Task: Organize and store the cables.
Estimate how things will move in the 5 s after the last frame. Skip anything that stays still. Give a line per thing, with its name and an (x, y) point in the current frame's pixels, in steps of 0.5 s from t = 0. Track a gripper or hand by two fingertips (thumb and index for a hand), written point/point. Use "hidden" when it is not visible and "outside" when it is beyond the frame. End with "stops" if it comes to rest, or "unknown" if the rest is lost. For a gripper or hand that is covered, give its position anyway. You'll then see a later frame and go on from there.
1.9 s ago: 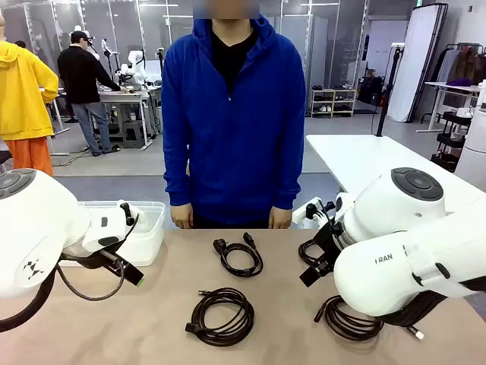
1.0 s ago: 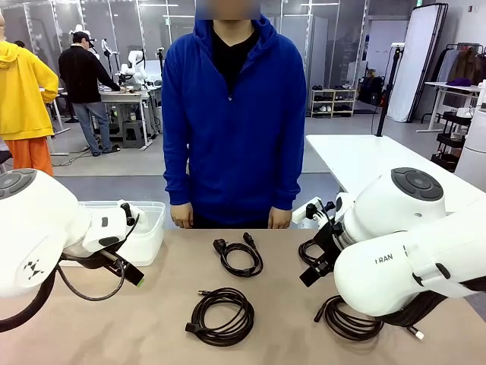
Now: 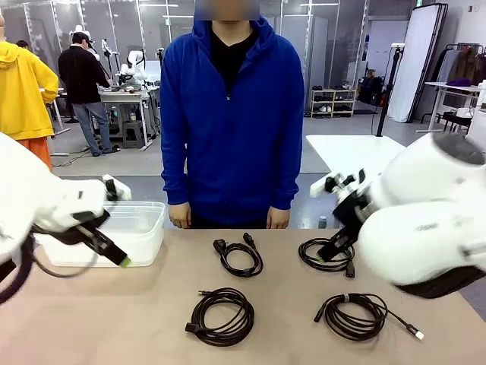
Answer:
coiled black power cable: (328, 253) (328, 253) (328, 253) (328, 253) (328, 253) (325, 245) (310, 220) (279, 176) (282, 155) (307, 149) (333, 145)
hand on the left: (190, 224)/(185, 228) (190, 224)/(186, 227) (193, 223)/(188, 227) (195, 222)/(191, 226) (198, 219)/(194, 223) (205, 217)/(201, 221) (224, 206)/(221, 210) (255, 178)/(254, 182) (283, 162)/(283, 166) (309, 154)/(310, 158) (344, 147)/(349, 158)
hand on the right: (267, 226)/(273, 229) (267, 226)/(273, 229) (290, 222)/(299, 226) (318, 217)/(332, 222) (335, 231)/(355, 236) (332, 237)/(351, 241) (316, 211)/(328, 214) (281, 172)/(289, 176) (279, 151)/(287, 156) (301, 142)/(310, 148) (330, 134)/(340, 139)
robot's left gripper: (127, 266)/(104, 248) (57, 234)/(45, 212) outside outside outside outside outside (37, 207)/(42, 172) (134, 200)/(144, 166) (193, 230)/(198, 200) (193, 225)/(198, 196)
robot's right gripper: (345, 241)/(320, 261) (404, 211)/(387, 233) outside/(483, 231) outside/(484, 234) stops

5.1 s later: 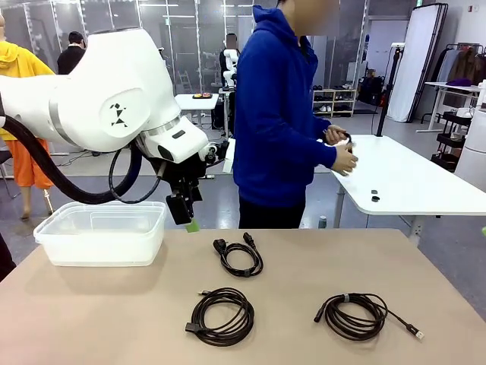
black power cable with grey strap: (238, 255) (238, 255) (238, 255) (238, 255) (238, 255) (238, 255) (238, 255) (235, 254) (233, 230) (229, 221) (221, 220)
coiled black power cable: (339, 144) (356, 144) (355, 154) (317, 158) (275, 162) (260, 164) (272, 165) (282, 162) (305, 163) (291, 149) (265, 148)
small dark cable strap: (375, 198) (375, 198) (349, 174) (311, 157) (286, 148) hidden (273, 149) (287, 142) (294, 127) (287, 135) (264, 138)
hand on the left: (351, 146)/(357, 159) (371, 197)/(374, 199) (349, 170)/(348, 175) (309, 154)/(310, 159) (265, 146)/(267, 151) (245, 146)/(247, 151) (263, 145)/(267, 149) (281, 137)/(286, 141) (287, 121)/(290, 127) (283, 132)/(283, 137) (262, 132)/(263, 136)
hand on the right: (336, 133)/(346, 137) (359, 127)/(353, 135) (359, 137)/(353, 143) (316, 141)/(315, 150) (271, 145)/(274, 155) (258, 149)/(260, 157) (272, 150)/(272, 159) (287, 145)/(286, 153) (305, 144)/(306, 152) (292, 127)/(292, 137) (270, 132)/(266, 142)
robot's left gripper: (194, 227)/(199, 199) (208, 245)/(209, 218) (233, 263)/(225, 239) (244, 263)/(236, 241) (251, 272)/(241, 252) (250, 280)/(244, 268) (251, 278)/(247, 269) (249, 270)/(247, 268) (240, 232)/(240, 229) (231, 226)/(232, 223) (231, 224)/(231, 222)

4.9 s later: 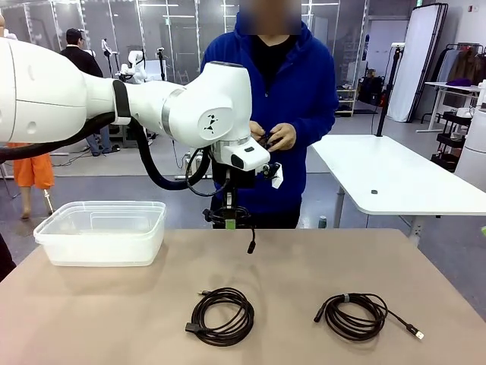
black power cable with grey strap: (229, 222) (187, 210) (145, 197) (102, 185) (96, 204) (89, 224) (94, 235) (97, 241) stops
coiled black power cable: (267, 148) (260, 148) (254, 149) (248, 150) (251, 148) (253, 146) (254, 145) (253, 145) (254, 148) (255, 153) (256, 155)
small dark cable strap: (265, 138) (262, 138) (258, 138) (255, 138) (259, 138) (262, 138) (265, 138) (264, 139) (261, 143) (259, 149) (259, 152)
hand on the left: (263, 132)/(264, 136) (259, 132)/(260, 137) (256, 133)/(257, 137) (252, 134)/(254, 138) (256, 134)/(257, 139) (260, 135)/(261, 140) (263, 135)/(263, 141) (262, 138)/(262, 144) (259, 143)/(260, 150) (257, 150)/(259, 158) (257, 152)/(260, 160)
hand on the right: (271, 132)/(267, 142) (267, 133)/(263, 142) (262, 135)/(259, 143) (257, 136)/(254, 143) (261, 135)/(259, 142) (264, 134)/(263, 140) (268, 136)/(264, 142) (266, 137)/(263, 145) (264, 140)/(261, 150) (263, 146)/(260, 155) (263, 149)/(260, 158)
robot's left gripper: (232, 225)/(232, 222) (201, 193)/(203, 190) (145, 178)/(147, 175) (93, 192)/(94, 189) (76, 211)/(77, 208) (73, 231)/(73, 229) (84, 235)/(83, 226) (81, 232)/(80, 221) stops

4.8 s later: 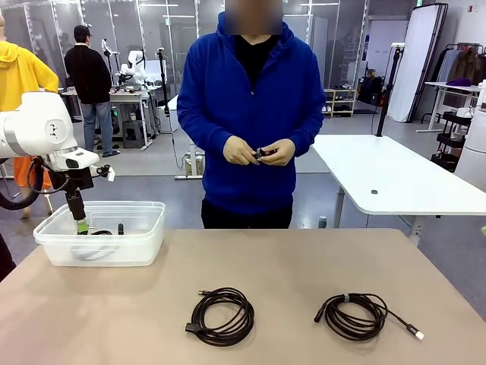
coiled black power cable: (256, 155) (256, 154) (256, 153) (256, 156) (255, 159) (255, 162) (254, 165) (253, 165) (253, 162) (254, 159) (255, 157)
small dark cable strap: (258, 153) (261, 150) (263, 149) (262, 154) (262, 158) (260, 161) (258, 162) (259, 163) (260, 162) (262, 161) (252, 145)
hand on the left: (255, 154)/(258, 163) (259, 149)/(263, 155) (263, 145)/(266, 150) (262, 150)/(265, 155) (262, 155)/(263, 160) (259, 158)/(261, 163) (256, 158)/(260, 163) (257, 158)/(260, 163) (257, 161)/(261, 165) (257, 163)/(262, 168) (252, 146)/(256, 150)
hand on the right: (262, 150)/(259, 159) (265, 148)/(261, 156) (266, 148)/(263, 154) (266, 153)/(262, 158) (265, 158)/(262, 163) (263, 162)/(260, 168) (260, 165)/(258, 170) (260, 164)/(259, 168) (264, 161)/(262, 165) (267, 158)/(265, 163) (266, 156)/(263, 160)
robot's left gripper: (82, 230)/(80, 218) (82, 230)/(80, 218) (82, 226)/(80, 215) (70, 202)/(63, 194) (46, 185)/(40, 180) outside outside outside stops

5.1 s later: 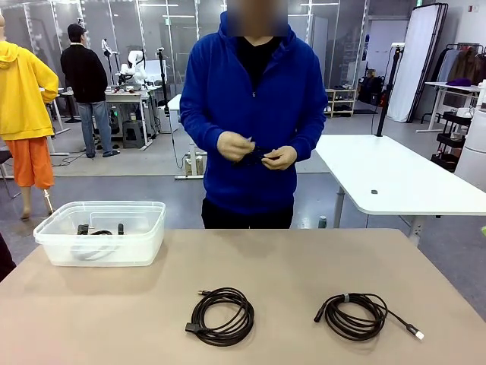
coiled black power cable: (255, 157) (255, 159) (255, 158) (255, 159) (256, 161) (257, 163) (257, 148) stops
small dark cable strap: (250, 141) (262, 151) (265, 152) (266, 153) (265, 152) (259, 156) (254, 140) (258, 139) stops
hand on the left: (251, 141)/(254, 146) (262, 149)/(264, 156) (262, 152)/(266, 159) (263, 149)/(269, 155) (263, 148)/(267, 153) (257, 149)/(257, 157) (256, 141)/(261, 150) (260, 140)/(262, 149) (261, 141)/(262, 148) (260, 141)/(260, 146) (257, 138)/(259, 146)
hand on the right: (265, 155)/(262, 160) (267, 156)/(263, 162) (264, 147)/(266, 160) (268, 149)/(262, 158) (267, 151)/(263, 159) (264, 154)/(264, 162) (262, 141)/(262, 148) (263, 140)/(261, 152) stops

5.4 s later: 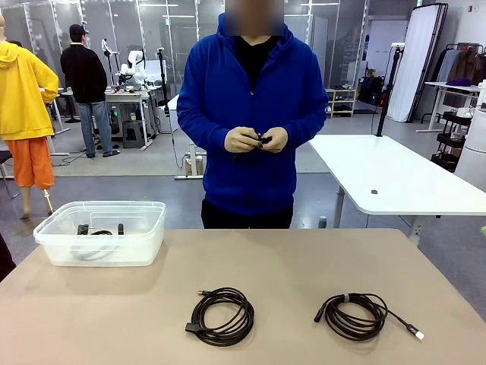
coiled black power cable: (254, 145) (254, 145) (254, 144) (254, 146) (254, 148) (256, 152) (258, 155) (261, 156) stops
small dark cable strap: (260, 139) (260, 139) (260, 138) (260, 138) (259, 139) (261, 143) (264, 145) (268, 144) stops
hand on the right: (264, 136)/(261, 147) (264, 137)/(261, 146) (264, 138)/(260, 144) (266, 140)/(258, 146) (265, 139)/(257, 146) (262, 143)/(260, 148) (267, 145)/(265, 151) stops

